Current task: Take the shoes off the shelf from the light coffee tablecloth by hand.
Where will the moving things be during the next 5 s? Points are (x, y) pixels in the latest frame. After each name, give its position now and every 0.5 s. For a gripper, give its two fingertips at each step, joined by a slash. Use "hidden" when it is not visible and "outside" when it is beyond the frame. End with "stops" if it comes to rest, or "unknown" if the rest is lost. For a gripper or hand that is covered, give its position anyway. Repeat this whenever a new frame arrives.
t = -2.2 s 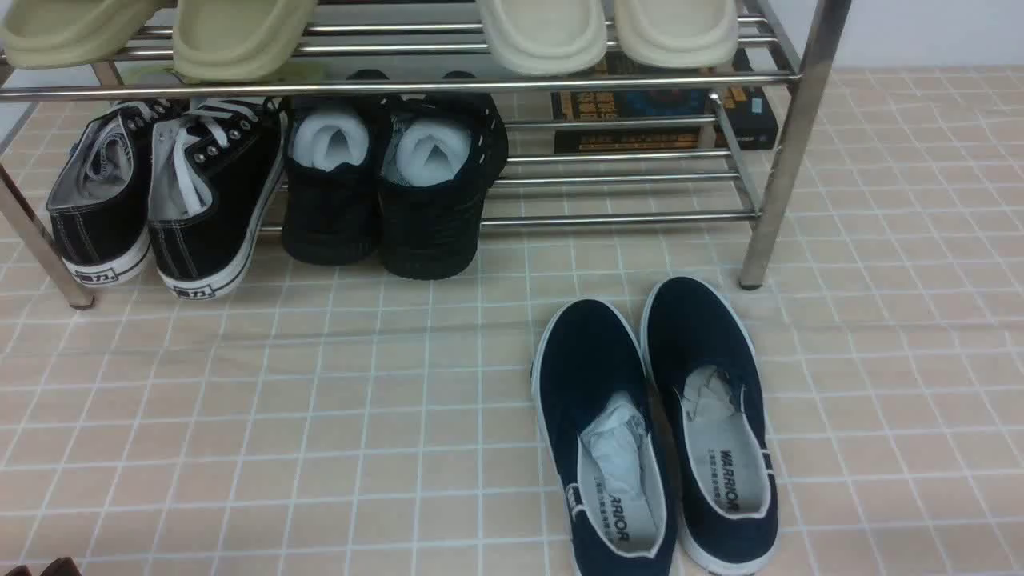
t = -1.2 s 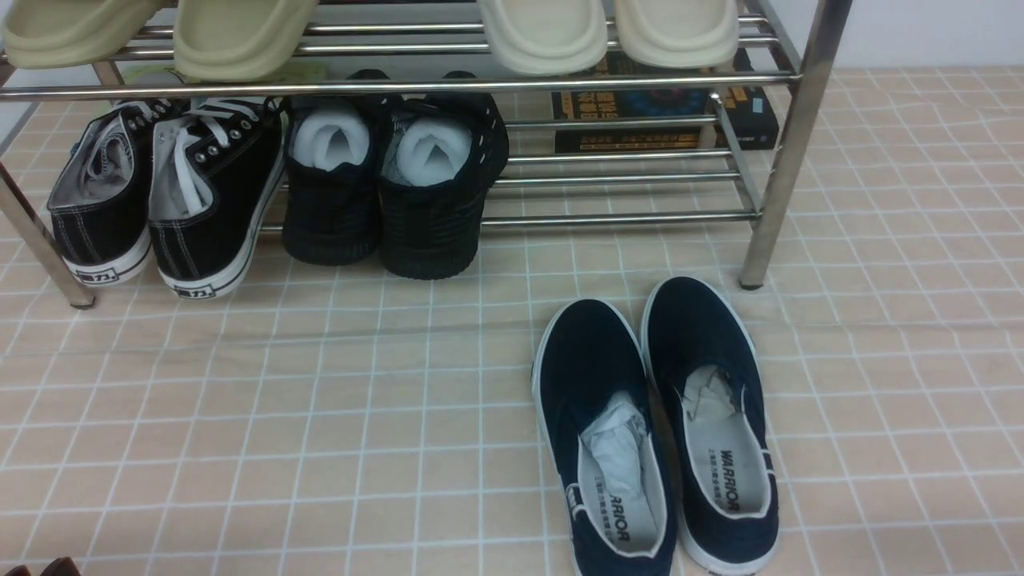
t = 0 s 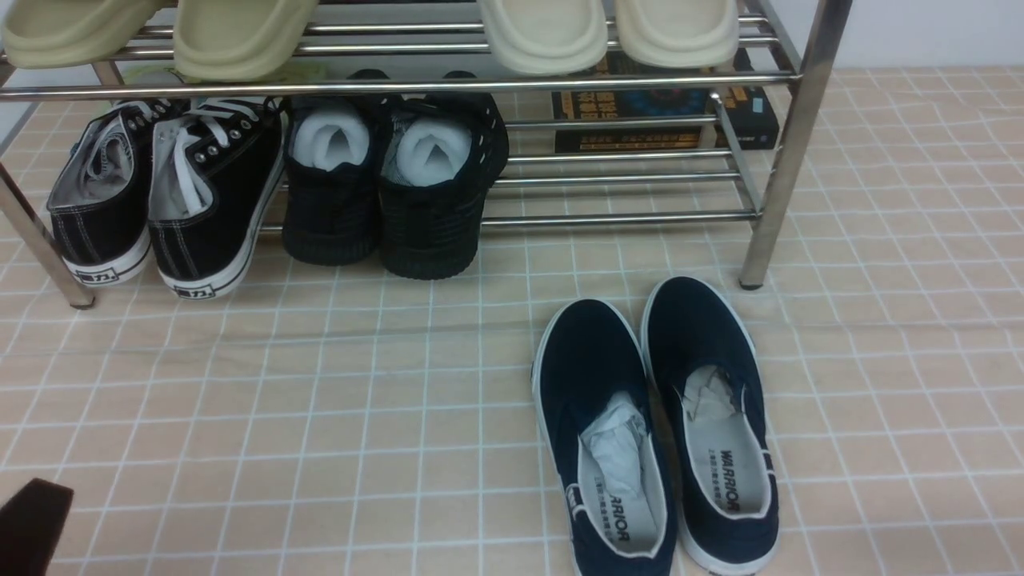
black lace-up canvas sneaker: (112, 187) (112, 187) (112, 187) (112, 187) (112, 187) (112, 187) (112, 187) (112, 187) (103, 196) (63, 222) (39, 197)
robot's left gripper: (41, 528)/(49, 504) outside outside (88, 437)/(88, 437) outside outside (5, 193)/(55, 166) (34, 220)/(80, 193) (69, 250)/(72, 248) outside outside

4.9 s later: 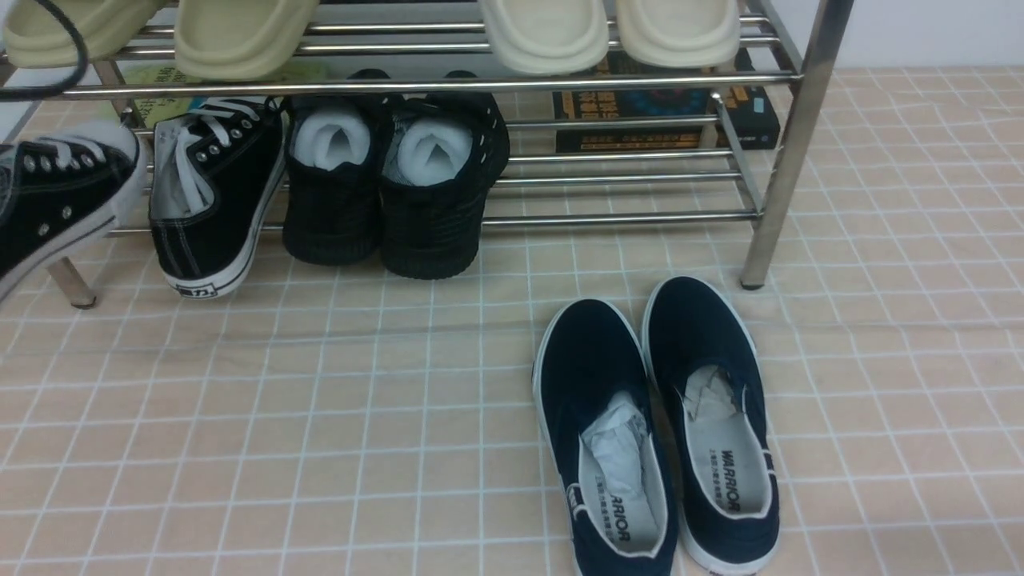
black lace-up canvas sneaker: (45, 203) (35, 258) (54, 393) (70, 438) (75, 451) (79, 455) stops
robot's left gripper: outside outside outside outside outside outside outside (37, 296)/(43, 293) (44, 220)/(91, 192) (118, 209)/(167, 183) (168, 234)/(205, 217)

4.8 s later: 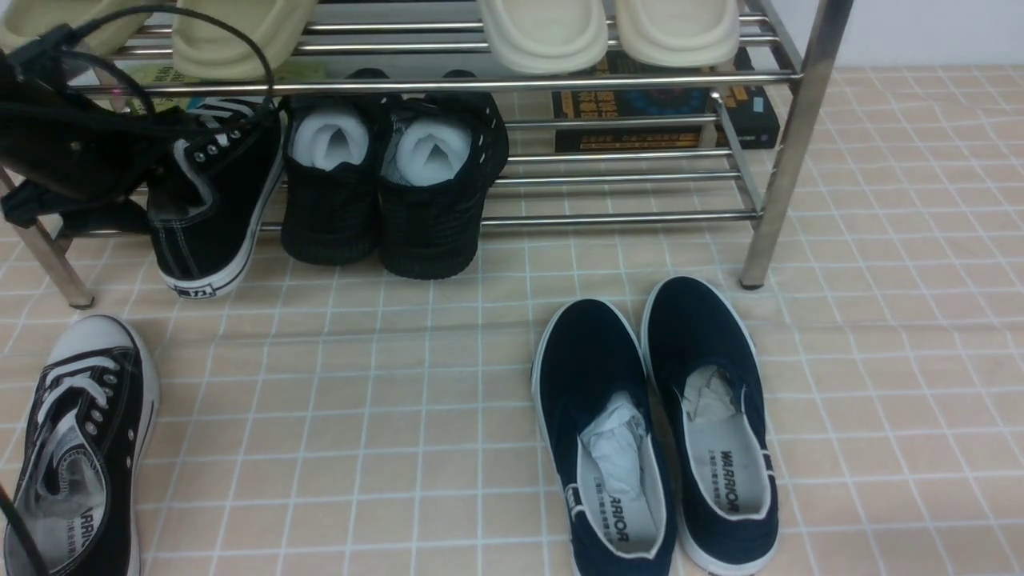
black lace-up canvas sneaker: (214, 189) (216, 190) (153, 202) (116, 224) (157, 338) (177, 360) (189, 368) (201, 397) (206, 408) (212, 420) (213, 422)
robot's left gripper: (152, 223)/(198, 200) (172, 233)/(175, 232) (86, 210)/(88, 209) (29, 237)/(31, 236) (74, 378)/(77, 377) (105, 406)/(108, 404) (124, 403)/(129, 400) (131, 422)/(139, 417) (92, 419)/(134, 403) (89, 483)/(89, 483) (143, 552)/(144, 552)

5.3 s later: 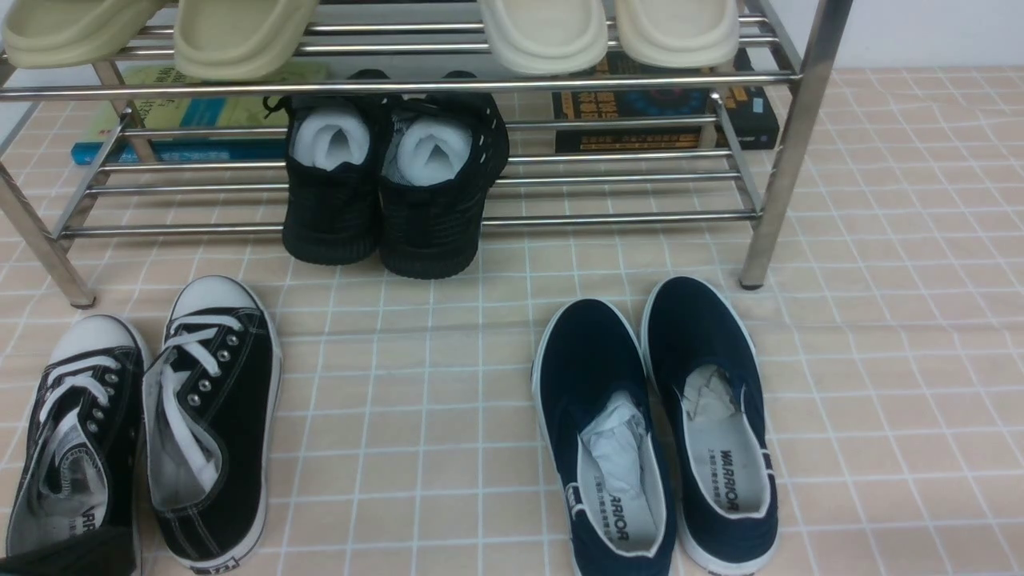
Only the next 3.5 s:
robot's left gripper: (117, 558)/(118, 558) (41, 471)/(46, 471) (7, 538)/(14, 537) outside outside outside stops

